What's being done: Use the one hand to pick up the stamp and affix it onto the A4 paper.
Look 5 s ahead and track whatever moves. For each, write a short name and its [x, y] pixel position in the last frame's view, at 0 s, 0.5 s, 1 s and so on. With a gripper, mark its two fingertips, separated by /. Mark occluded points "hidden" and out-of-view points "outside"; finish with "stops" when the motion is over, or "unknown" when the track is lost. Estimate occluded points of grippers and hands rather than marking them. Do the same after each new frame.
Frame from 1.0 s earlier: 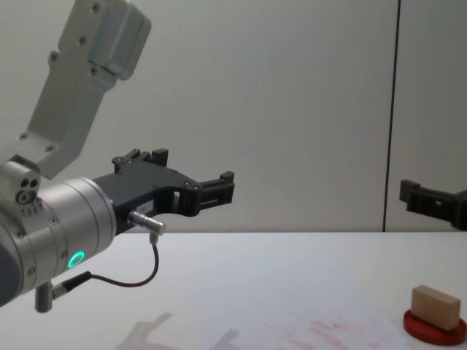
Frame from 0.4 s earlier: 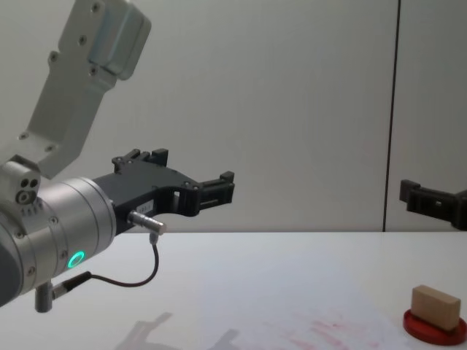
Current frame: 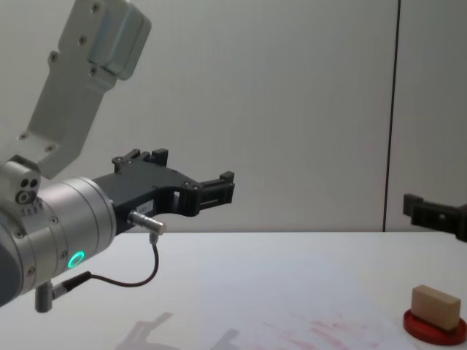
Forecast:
wooden block stamp: [436, 308] [436, 308] [436, 308] [436, 308] [435, 305] [432, 298] [410, 267] [376, 250] [359, 273] [350, 292] [350, 289]
right gripper: [409, 204]/[466, 184] [417, 246]/[466, 222] [422, 281]/[466, 255] [427, 293]/[465, 273] [431, 299]/[460, 284] [433, 295]/[451, 285] [413, 264]/[426, 257] [379, 247]/[392, 240] [360, 270]/[373, 262] [351, 290]/[364, 282] [350, 286]/[363, 278]

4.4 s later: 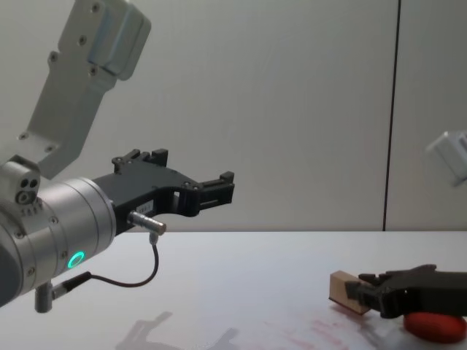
wooden block stamp: [350, 292] [350, 289] [349, 286] [350, 268] [377, 238] [407, 256] [429, 280] [440, 301] [444, 310] stops
right gripper: [351, 290]/[364, 282] [350, 287]/[363, 279] [350, 283]/[363, 276] [351, 266]/[363, 259] [379, 235]/[392, 228] [410, 253]/[424, 246] [432, 277]/[446, 270] [443, 299]/[456, 291] [443, 309]/[461, 300] [431, 304]/[466, 286] [425, 268]/[466, 244]

